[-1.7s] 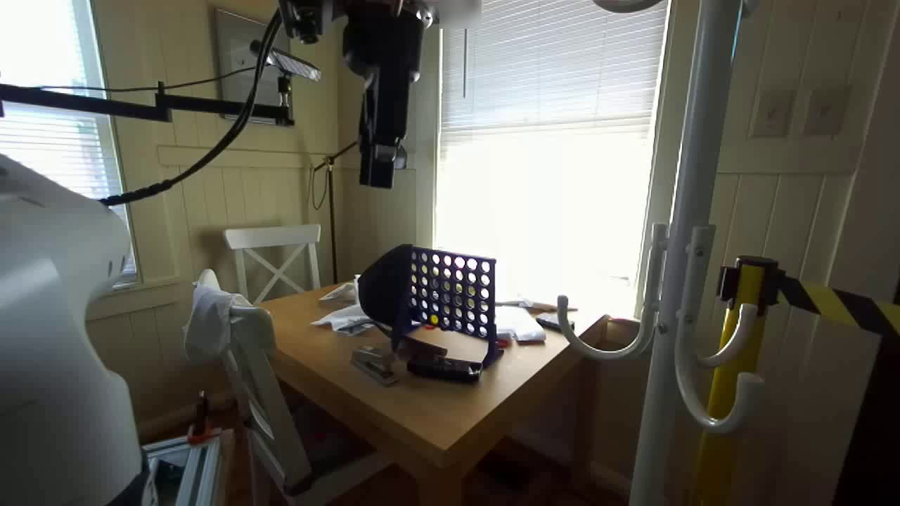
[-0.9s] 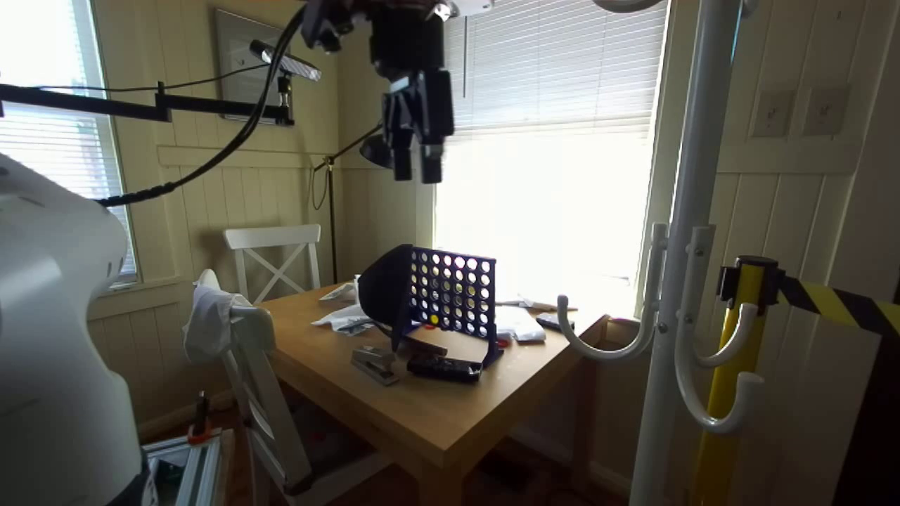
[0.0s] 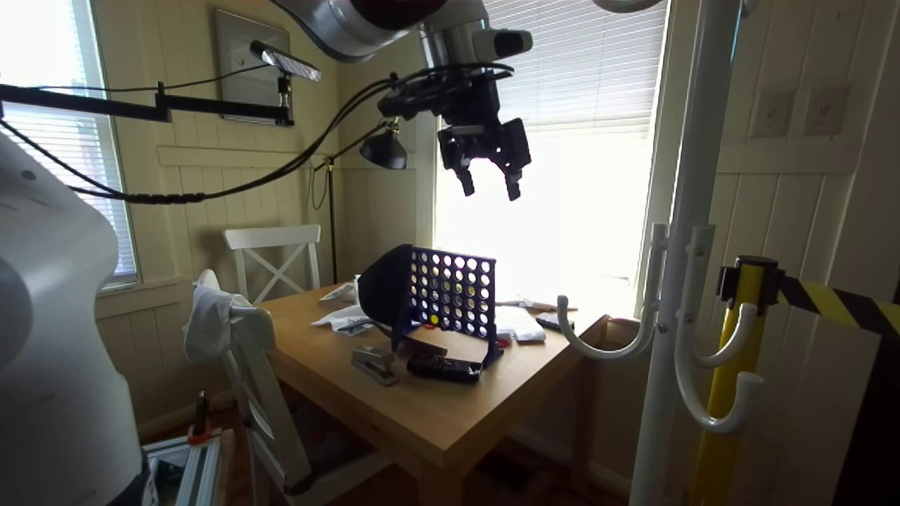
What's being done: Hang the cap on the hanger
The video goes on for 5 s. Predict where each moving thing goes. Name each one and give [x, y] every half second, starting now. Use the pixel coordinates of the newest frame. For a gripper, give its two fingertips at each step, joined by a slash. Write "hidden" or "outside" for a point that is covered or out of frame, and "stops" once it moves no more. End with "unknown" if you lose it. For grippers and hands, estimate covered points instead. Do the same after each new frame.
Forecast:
gripper: [515, 199]/[474, 196] [489, 215]/[449, 207] [424, 255]/[387, 242] [421, 265]/[384, 251] [416, 278]/[378, 266] [416, 286]/[378, 277] [423, 288]/[385, 284] [421, 295]/[391, 293] [421, 297]/[398, 296] [409, 298]/[406, 298] [402, 285]/[400, 285]

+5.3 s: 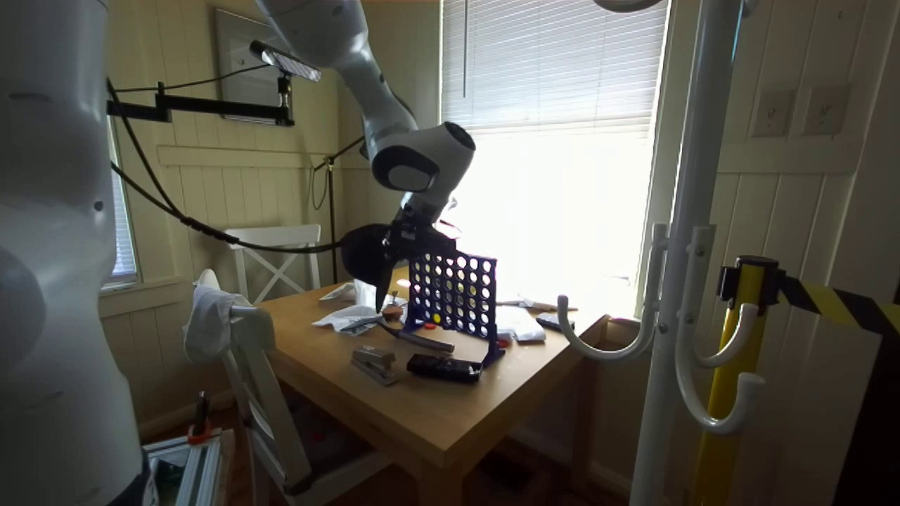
black baseball cap: [371, 257] [391, 202] [396, 147] [406, 108] [429, 80] [483, 65] [511, 64] [532, 70] [553, 91] [568, 93] [584, 95]
gripper: [391, 266]/[389, 265] [412, 223]/[409, 222] [410, 173]/[407, 171] [416, 117]/[412, 116] [424, 108]/[421, 107] [478, 81]/[474, 80] [503, 81]/[499, 81] [524, 84]/[520, 84] [531, 114]/[527, 114] [541, 137]/[537, 137] [583, 124]/[547, 122]

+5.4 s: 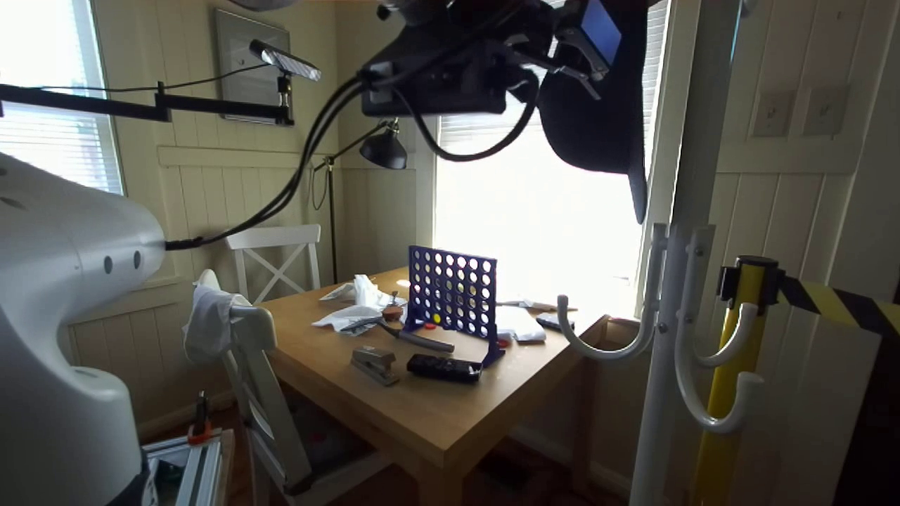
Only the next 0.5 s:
gripper: [600, 93]/[531, 98] [507, 129]/[441, 116]

